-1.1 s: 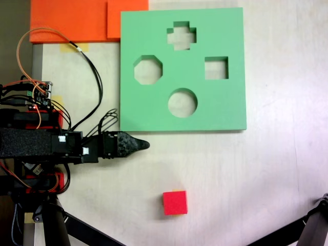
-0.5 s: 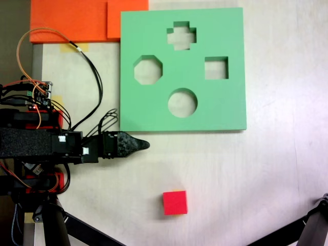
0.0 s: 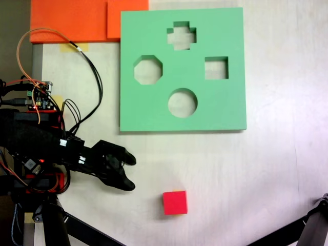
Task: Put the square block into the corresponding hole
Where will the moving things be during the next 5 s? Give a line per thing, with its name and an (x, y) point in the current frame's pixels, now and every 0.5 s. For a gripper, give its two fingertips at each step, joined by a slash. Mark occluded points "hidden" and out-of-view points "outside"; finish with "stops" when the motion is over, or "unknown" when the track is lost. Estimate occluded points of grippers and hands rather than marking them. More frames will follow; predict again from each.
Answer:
red square block: (175, 203) (175, 203) (175, 203) hidden hidden (175, 198) (171, 197) (184, 160) (207, 103) (213, 70) (215, 65)
gripper: (119, 162)/(134, 165) (109, 163)/(130, 170) (115, 161)/(159, 171) (131, 171)/(179, 185) (131, 174)/(177, 191) (147, 183)/(174, 194) (146, 183)/(169, 193) (148, 167)/(172, 172) (189, 103)/(210, 91) (193, 79)/(212, 64) (193, 73)/(211, 57)

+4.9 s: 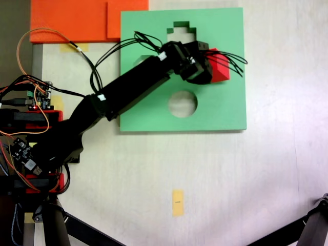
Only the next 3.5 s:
gripper: (194, 75)/(212, 59) (193, 71)/(211, 55) (193, 73)/(211, 57) (195, 75)/(212, 60) (184, 86)/(216, 57) (161, 83)/(193, 50) (143, 132)/(176, 122) (134, 148)/(147, 146)

